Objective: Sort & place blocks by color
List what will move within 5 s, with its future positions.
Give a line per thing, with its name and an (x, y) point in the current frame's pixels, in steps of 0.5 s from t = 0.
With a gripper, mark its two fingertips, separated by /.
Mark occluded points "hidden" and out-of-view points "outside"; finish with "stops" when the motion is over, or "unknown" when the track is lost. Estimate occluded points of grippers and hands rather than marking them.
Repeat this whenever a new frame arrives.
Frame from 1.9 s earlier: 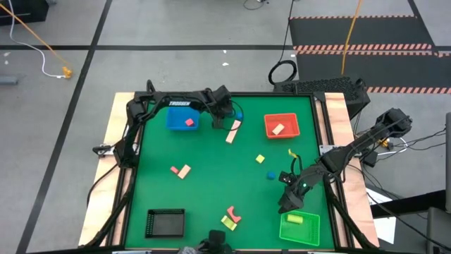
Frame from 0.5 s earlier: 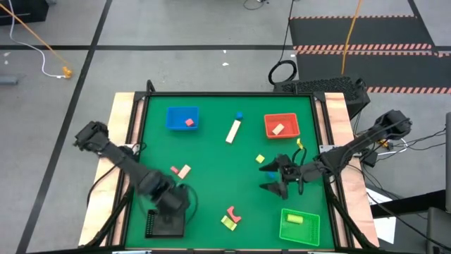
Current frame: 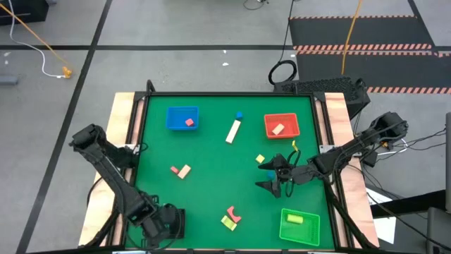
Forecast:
yellow cube: (260, 159) (260, 159) (260, 159) (260, 159) (260, 159) (260, 159) (260, 159) (260, 159) (260, 160) (265, 176) (289, 216)
robot's left gripper: (155, 228)/(155, 231) (154, 221)/(154, 224) (155, 222)/(155, 226) (157, 221)/(157, 225) (157, 220)/(156, 234) (183, 214)/(179, 230) (201, 189)/(199, 205) (206, 180)/(207, 195) (217, 180)/(219, 195) (216, 171)/(219, 186) (209, 155)/(215, 166)
robot's right gripper: (255, 182)/(258, 167) (255, 181)/(258, 166) (255, 181)/(258, 166) (254, 179)/(258, 164) (254, 177)/(259, 162) (257, 167)/(264, 153) (257, 165)/(265, 150) (256, 160)/(264, 147) (258, 162)/(260, 158) (261, 177)/(261, 174) (290, 222)/(290, 220)

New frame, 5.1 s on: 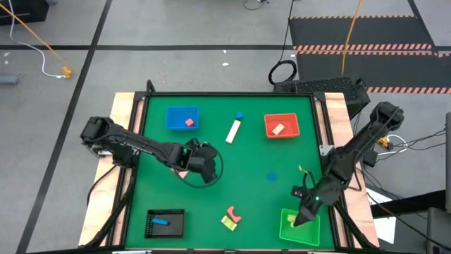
long wooden block: (233, 131) (233, 131) (233, 131) (233, 131) (233, 131) (233, 131) (233, 131) (237, 143) (247, 162) (250, 168) (251, 171)
robot's left gripper: (210, 153)/(216, 164) (215, 152)/(220, 163) (215, 145)/(221, 157) (224, 141)/(231, 150) (226, 137)/(235, 144) (226, 131)/(236, 136) (227, 133)/(235, 138) (229, 141)/(233, 145) (240, 163)/(242, 169) (243, 170)/(244, 176) (245, 170)/(247, 176)
robot's right gripper: (295, 226)/(295, 223) (300, 229)/(302, 226) (297, 233)/(299, 229) (282, 220)/(278, 212) (269, 201)/(266, 188) (266, 196)/(264, 182) (264, 191)/(262, 179) (262, 186)/(262, 176) (257, 166)/(262, 163) (257, 171)/(261, 168) (257, 170)/(261, 167)

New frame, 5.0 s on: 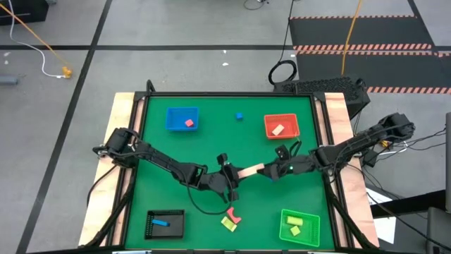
long wooden block: (251, 171) (252, 169) (255, 162) (270, 141) (283, 128) (283, 124) (281, 122) stops
robot's left gripper: (245, 170)/(247, 176) (248, 169)/(249, 176) (246, 164)/(251, 180) (244, 164)/(250, 181) (243, 165)/(249, 179) (235, 162)/(240, 172) (181, 161)/(182, 172) (176, 166)/(172, 176) (177, 167)/(173, 176) (175, 172)/(174, 176) (177, 171)/(176, 173)
robot's right gripper: (257, 170)/(261, 167) (257, 168)/(258, 166) (259, 165)/(260, 165) (273, 136)/(273, 135) (288, 126)/(289, 126) (287, 127)/(293, 125) (282, 128)/(289, 126) stops

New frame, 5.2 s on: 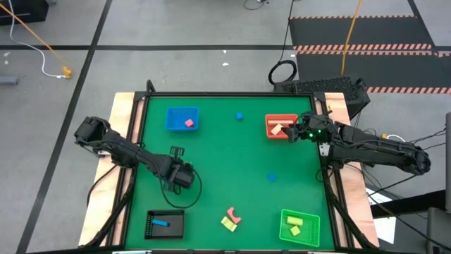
robot's left gripper: (180, 166)/(179, 168) (190, 141)/(190, 144) (183, 119)/(185, 121) (182, 120)/(184, 122) (181, 118)/(188, 123) (180, 120)/(190, 126) (181, 121)/(187, 131) (180, 119)/(185, 129) (179, 121)/(183, 125) (178, 118)/(185, 124) (180, 115)/(188, 121)
robot's right gripper: (281, 128)/(288, 125) (278, 125)/(285, 121) (272, 141)/(272, 135) (277, 151)/(274, 143) (273, 144)/(273, 135) (276, 150)/(281, 142) (283, 166)/(287, 158) (278, 178)/(276, 168) (273, 178)/(271, 168) stops

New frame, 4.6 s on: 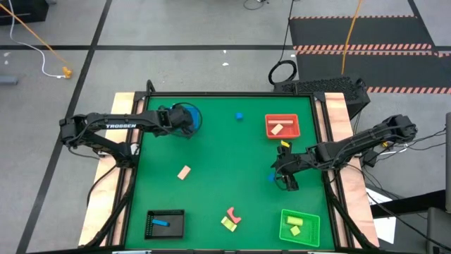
robot's left gripper: (178, 115)/(187, 122) (181, 116)/(187, 120) (180, 113)/(184, 116) (172, 119)/(185, 122) (170, 119)/(180, 122) (163, 123)/(172, 125) (169, 117)/(178, 120) (208, 119)/(214, 127) (226, 119)/(231, 128) (217, 144)/(222, 150) (184, 161)/(192, 166)
robot's right gripper: (273, 178)/(271, 168) (273, 178)/(270, 168) (270, 178)/(269, 168) (270, 178)/(269, 168) (270, 178)/(269, 168) (270, 178)/(269, 168) (268, 174)/(268, 163) (264, 167)/(266, 158) (260, 166)/(261, 157) stops

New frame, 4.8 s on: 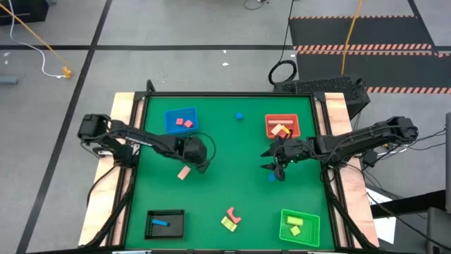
short wooden block: (184, 172) hidden hidden hidden hidden (231, 145) (235, 143) (237, 151) (235, 146) (232, 141) (228, 138)
robot's left gripper: (196, 155)/(203, 160) (181, 169)/(189, 175) (179, 174)/(187, 180) (178, 176)/(183, 180) (198, 159)/(203, 162) (231, 145)/(234, 150) (237, 141)/(239, 147) (240, 149)/(241, 156) (237, 142)/(238, 149) (233, 136)/(234, 142) (229, 135)/(230, 141)
robot's right gripper: (260, 166)/(261, 157) (260, 166)/(261, 157) (260, 166)/(261, 157) (260, 166)/(260, 157) (257, 165)/(258, 156) (255, 164)/(255, 154) (253, 162)/(252, 152) (252, 161)/(251, 152) (249, 146)/(251, 142) (238, 145)/(241, 140) (228, 144)/(232, 138)

